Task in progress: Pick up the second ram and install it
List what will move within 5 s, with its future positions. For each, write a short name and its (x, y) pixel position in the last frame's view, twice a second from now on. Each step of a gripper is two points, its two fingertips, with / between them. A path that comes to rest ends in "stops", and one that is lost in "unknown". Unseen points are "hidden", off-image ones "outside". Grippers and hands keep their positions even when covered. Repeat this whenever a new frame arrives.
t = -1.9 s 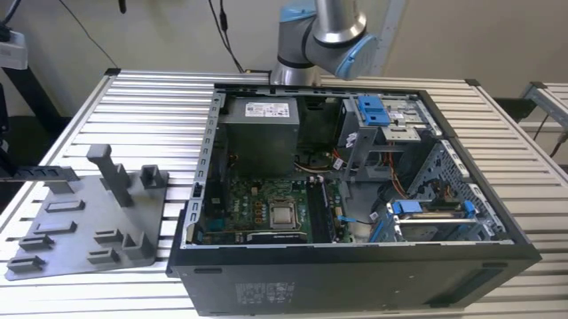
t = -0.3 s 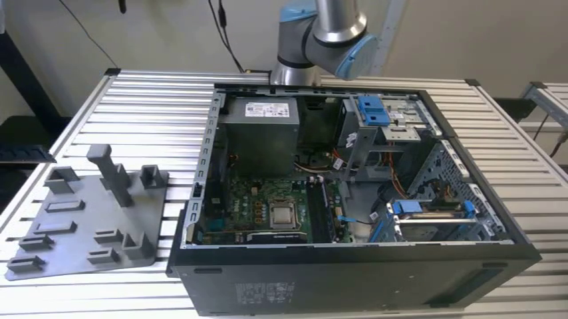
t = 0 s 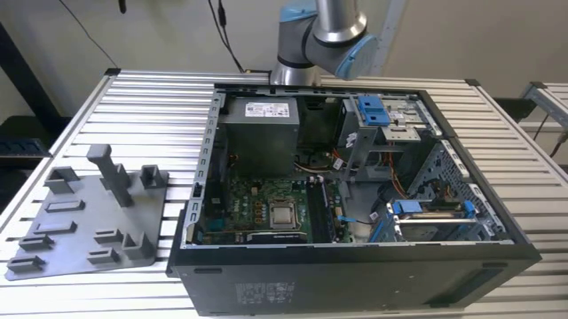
RAM stick with white label: (0, 148) (0, 141) (0, 141) (8, 141) (21, 141) (36, 141) (51, 141) (67, 141) (84, 141) (104, 141) (124, 140)
gripper: outside outside outside (2, 144)/outside (21, 143)/(19, 146) (39, 143)/(37, 146) (54, 143)/(52, 146) (71, 143)/(70, 145) (91, 143)/(89, 145) (111, 142)/(109, 145) (131, 142)/(130, 145)

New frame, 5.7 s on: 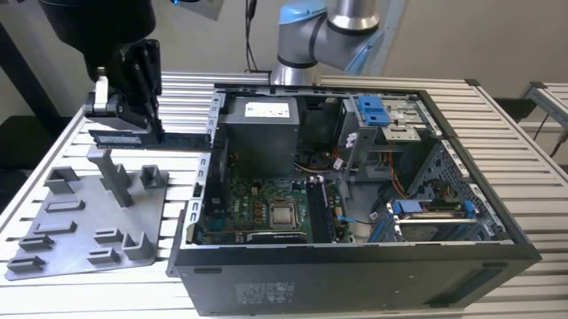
RAM stick with white label: (151, 140) (169, 141) (187, 141) (205, 142) (224, 142) (242, 142) (258, 143) (277, 143) (294, 144) (309, 144) (323, 145)
gripper: (158, 142)/(157, 144) (176, 141)/(175, 144) (194, 141)/(194, 144) (211, 141)/(210, 144) (230, 141)/(230, 144) (248, 141)/(248, 144) (265, 142)/(265, 144) (283, 142)/(283, 145) (300, 143)/(300, 145) (316, 143)/(316, 145) (331, 143)/(332, 146)

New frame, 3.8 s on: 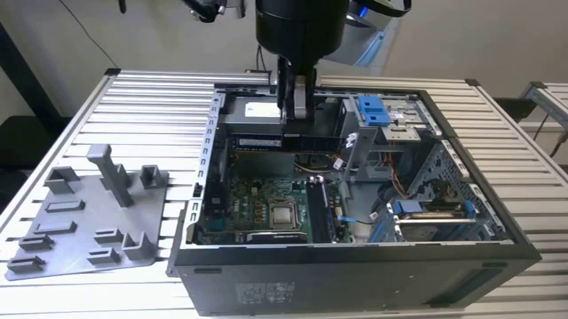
RAM stick with white label: (288, 144) (303, 144) (318, 145) (332, 145) (347, 146) (354, 147) (360, 147) (361, 144) (358, 140) (355, 135) (353, 130)
gripper: (293, 142)/(293, 145) (310, 143)/(310, 145) (325, 143)/(326, 146) (340, 143)/(340, 146) (353, 144)/(354, 146) (364, 144)/(365, 146) (365, 144)/(366, 146) (365, 144)/(366, 146) (358, 139)/(358, 141) (353, 131)/(354, 133) (353, 126)/(354, 128)

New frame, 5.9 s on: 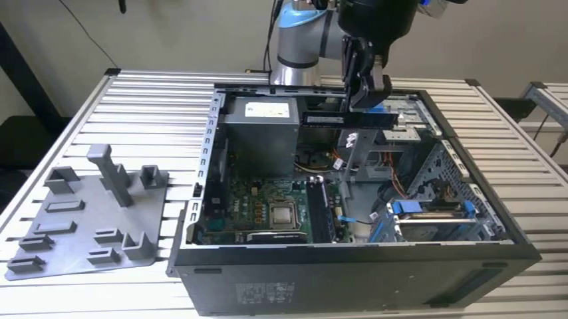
RAM stick with white label: (350, 121) (348, 117) (346, 113) (345, 110) stops
gripper: (350, 118)/(351, 120) (348, 113)/(349, 115) (347, 110)/(348, 112) (346, 106)/(346, 108) stops

